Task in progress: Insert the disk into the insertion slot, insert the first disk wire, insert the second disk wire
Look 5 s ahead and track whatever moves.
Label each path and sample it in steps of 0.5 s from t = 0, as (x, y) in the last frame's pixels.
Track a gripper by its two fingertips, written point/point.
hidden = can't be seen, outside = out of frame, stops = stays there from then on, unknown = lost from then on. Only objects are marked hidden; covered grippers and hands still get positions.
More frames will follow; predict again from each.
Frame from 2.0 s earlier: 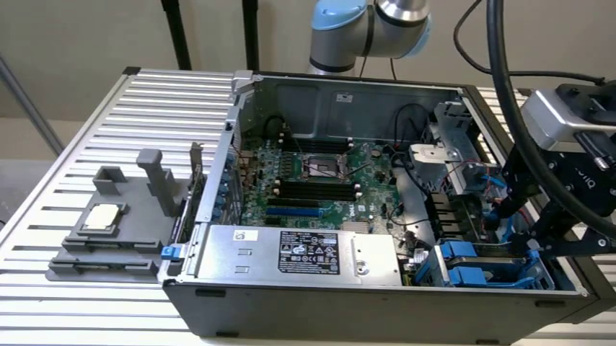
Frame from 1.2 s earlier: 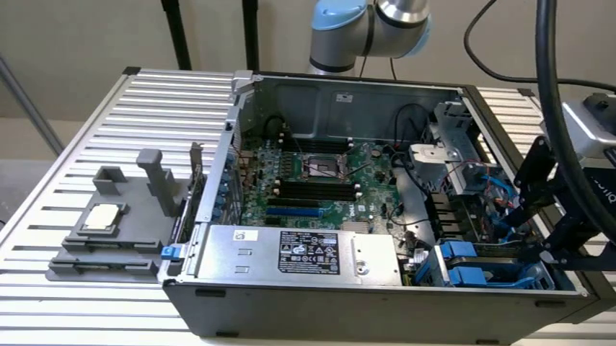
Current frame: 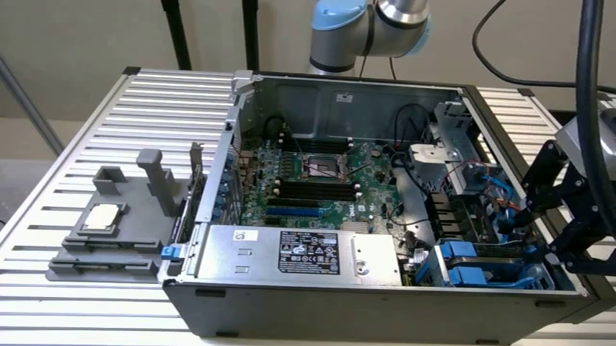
gripper: (516, 224)/(531, 257) (515, 223)/(530, 256) (512, 222)/(527, 254) (509, 220)/(524, 252) (508, 219)/(524, 251) (509, 219)/(526, 251) (512, 219)/(529, 251) (513, 220)/(530, 252) (515, 224)/(529, 248) (518, 228)/(528, 246) (520, 232)/(526, 242)

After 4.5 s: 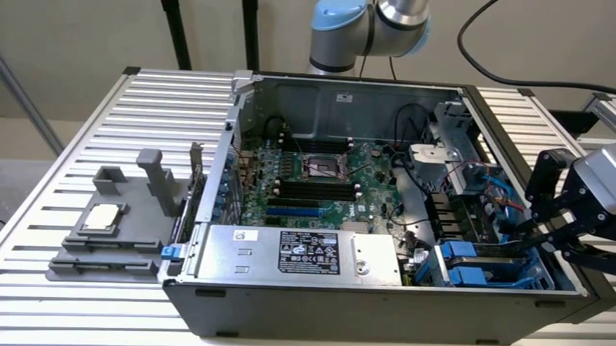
gripper: (518, 228)/(528, 246) (520, 232)/(526, 242) (517, 233)/(520, 238) (506, 231)/(509, 236) (496, 235)/(499, 240) stops

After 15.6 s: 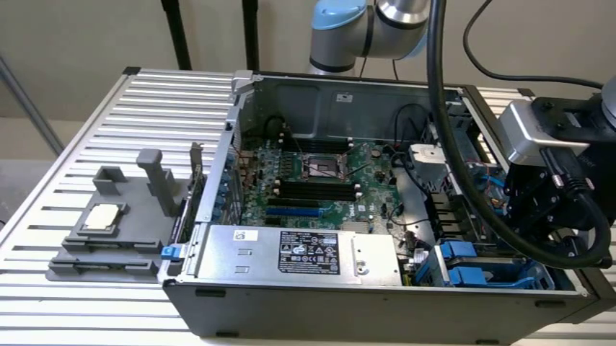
gripper: (501, 231)/(505, 243) (504, 226)/(508, 238) (512, 215)/(517, 228) (507, 214)/(512, 227) (496, 211)/(501, 225) (491, 202)/(498, 221) (488, 201)/(494, 219) (486, 203)/(493, 221) (488, 206)/(495, 224) stops

